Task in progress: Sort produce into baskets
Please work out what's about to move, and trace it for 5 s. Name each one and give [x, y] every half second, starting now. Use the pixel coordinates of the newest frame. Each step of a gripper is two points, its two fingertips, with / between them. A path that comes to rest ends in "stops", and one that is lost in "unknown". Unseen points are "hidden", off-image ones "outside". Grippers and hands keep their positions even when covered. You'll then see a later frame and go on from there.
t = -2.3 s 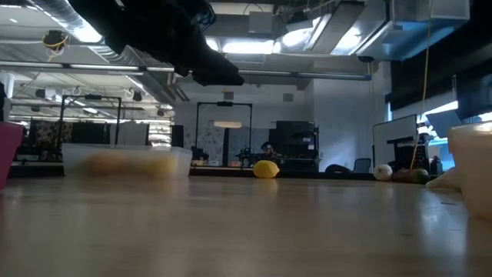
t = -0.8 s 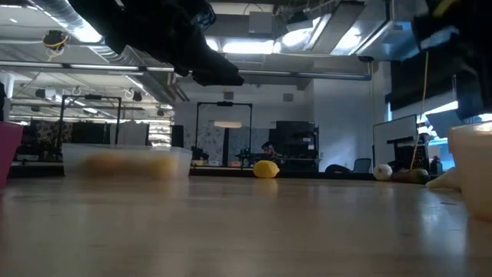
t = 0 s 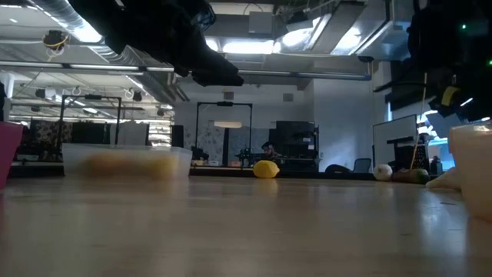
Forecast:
yellow lemon: hidden hidden hidden hidden hidden hidden [407, 160] [375, 138] [322, 101] [293, 83] [278, 78]
robot's left gripper: [242, 81]/[235, 72] [242, 82]/[235, 73] [242, 82]/[235, 73] [242, 82]/[235, 73] [240, 85]/[233, 77] [240, 85]/[233, 76] [241, 83]/[234, 75] [249, 69]/[246, 58] [251, 65]/[253, 49] [246, 69]/[253, 54] [252, 56]/[258, 37]
robot's right gripper: outside outside outside outside outside [485, 185]/[474, 169] [458, 183]/[454, 175] [351, 148]/[352, 141] [316, 103]/[315, 91] [275, 84]/[277, 76] [260, 83]/[264, 78]

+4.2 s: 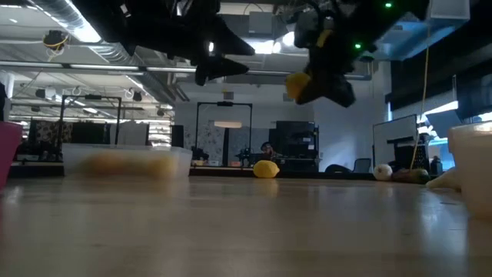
yellow lemon: [301, 86] [287, 81] [272, 76] [263, 71] [258, 67] [205, 76] [159, 106] [139, 135] [134, 149] [134, 162] [134, 162]
robot's left gripper: [248, 67]/[254, 52] [248, 67]/[254, 50] [255, 71]/[263, 54] [261, 71]/[268, 58] [257, 65]/[262, 54] [210, 67]/[216, 61] [154, 105]/[163, 106] [137, 134]/[147, 136] [133, 141]/[142, 144] [131, 139]/[145, 145] [152, 127]/[165, 132]
robot's right gripper: [299, 99]/[299, 88] [267, 78]/[271, 73] [256, 79]/[261, 75] [255, 76]/[260, 72] [257, 68]/[269, 66] [269, 80]/[282, 81] [270, 83]/[283, 84] [267, 84]/[281, 86] stops

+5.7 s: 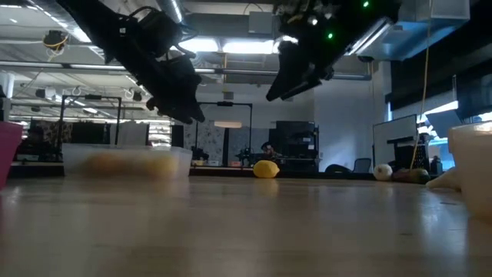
yellow lemon: [266, 169] [266, 169] [266, 169] [266, 169] [265, 169] [263, 168] [261, 167] [251, 151] [236, 125] [221, 99] [215, 93]
robot's left gripper: [192, 122]/[203, 120] [195, 126]/[205, 123] [198, 123]/[208, 120] [198, 122]/[208, 119] [198, 122]/[208, 119] [198, 122]/[209, 118] [201, 118]/[211, 115] [208, 115]/[215, 112] [208, 104]/[215, 96] [206, 104]/[215, 92] [206, 96]/[214, 83]
robot's right gripper: [269, 99]/[282, 99] [279, 114]/[291, 110] [279, 114]/[290, 115] [280, 127]/[289, 124] [265, 150]/[274, 146] [264, 164]/[272, 160] [265, 168]/[269, 166] [242, 136]/[245, 135] [228, 110]/[231, 106] [216, 96]/[220, 91] [220, 101]/[225, 97]

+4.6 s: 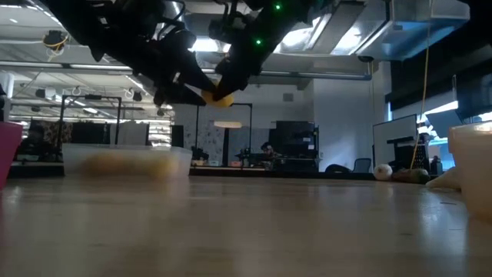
yellow lemon: [218, 94] [214, 93] [211, 91] [208, 90] [188, 94] [160, 117] [154, 140] [153, 150] stops
robot's left gripper: [207, 102]/[216, 90] [205, 94]/[214, 82] [206, 94]/[213, 81] [208, 91]/[213, 82] [190, 90]/[195, 84] [155, 115]/[164, 114] [154, 140]/[165, 141] [152, 143]/[166, 146] [157, 120]/[169, 121] [161, 120]/[172, 120] [162, 119]/[173, 119]
robot's right gripper: [216, 95]/[220, 91] [220, 101]/[224, 97] [208, 88]/[213, 84] [206, 89]/[215, 84] [233, 91]/[242, 85] [240, 108]/[249, 103] [240, 113]/[248, 108] [239, 112]/[247, 107] [249, 107]/[257, 101] [318, 98]/[321, 90] [391, 122]/[397, 115]

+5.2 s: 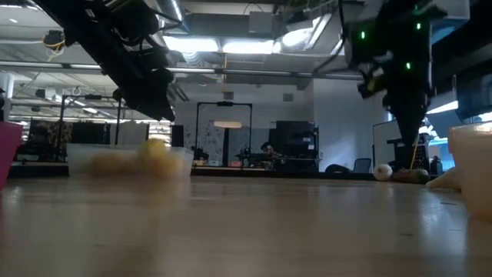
pale beige root vegetable: [448, 180] [448, 180] [448, 180] [436, 176] [380, 153] [337, 121] [297, 86] [256, 52] [243, 42] [241, 42] [218, 40]
robot's left gripper: [162, 119]/[173, 119] [162, 119]/[173, 119] [162, 119]/[173, 119] [161, 120]/[173, 119] [162, 119]/[173, 119] [180, 108]/[189, 104] [204, 77]/[207, 66] [233, 54]/[234, 38] [246, 52]/[248, 35] [246, 49]/[247, 42] [230, 53]/[230, 45]
robot's right gripper: [408, 143]/[413, 136] [433, 174]/[440, 167] [438, 186]/[445, 181] [434, 186]/[435, 186] [375, 159]/[375, 159] [291, 104]/[291, 104] [260, 49]/[261, 49] [242, 26]/[243, 27] [233, 21]/[233, 22] [233, 20]/[233, 23] [276, 45]/[274, 53]

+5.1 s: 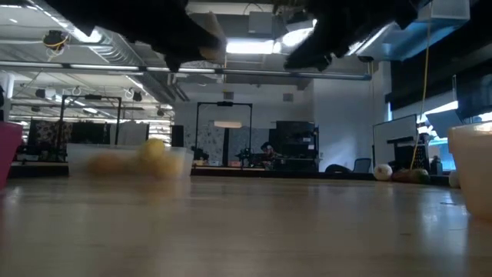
robot's left gripper: [221, 53]/[220, 45] [165, 54]/[158, 40] [30, 53]/[14, 28] outside outside outside [32, 109]/outside [144, 101]/[124, 98] [164, 105]/[146, 101] [165, 106]/[149, 102] [169, 108]/[155, 104]
robot's right gripper: [286, 58]/[284, 65] [293, 98]/[291, 103] [293, 105]/[291, 110] [292, 106]/[290, 109] [293, 106]/[290, 109] [293, 106]/[290, 109] [292, 104]/[289, 108] [309, 121]/[311, 121] [389, 123]/[390, 119] [431, 146]/[432, 141] [449, 161]/[450, 152]

